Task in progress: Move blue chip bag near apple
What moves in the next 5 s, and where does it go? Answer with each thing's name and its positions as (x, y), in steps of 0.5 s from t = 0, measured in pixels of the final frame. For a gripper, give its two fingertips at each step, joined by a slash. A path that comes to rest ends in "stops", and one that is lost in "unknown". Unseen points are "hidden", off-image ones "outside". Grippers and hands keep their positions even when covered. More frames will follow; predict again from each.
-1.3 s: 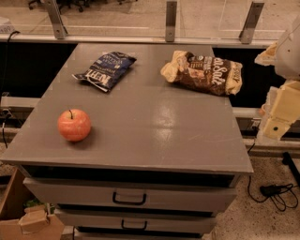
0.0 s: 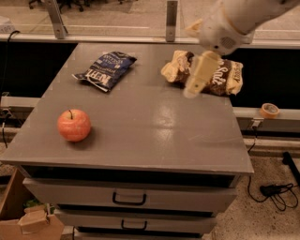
blue chip bag: (106, 70) (106, 70) (106, 70) (106, 70) (106, 70) (106, 69) (105, 68) (106, 64) (106, 61) (104, 63) (99, 78)
robot gripper: (189, 95)/(186, 31) (169, 86)/(168, 26) (156, 84)/(158, 28) (136, 84)/(143, 39) (119, 83)/(129, 46) (112, 80)/(121, 52) (105, 76)/(113, 57) (110, 68)/(113, 59) (112, 59)/(114, 55) (111, 58)/(112, 53) (106, 70)/(107, 65)

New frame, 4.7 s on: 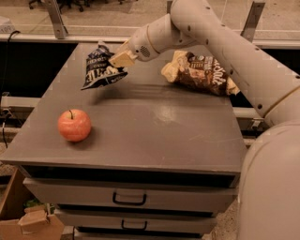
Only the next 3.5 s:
blue chip bag: (102, 67) (98, 81) (94, 89) (94, 91) stops
robot gripper: (109, 62)/(110, 57) (104, 73)/(106, 68) (99, 81)/(101, 75) (98, 87)/(101, 74) (99, 100)/(106, 65) (125, 88)/(137, 45) (161, 63)/(178, 25) (187, 45)/(206, 11)

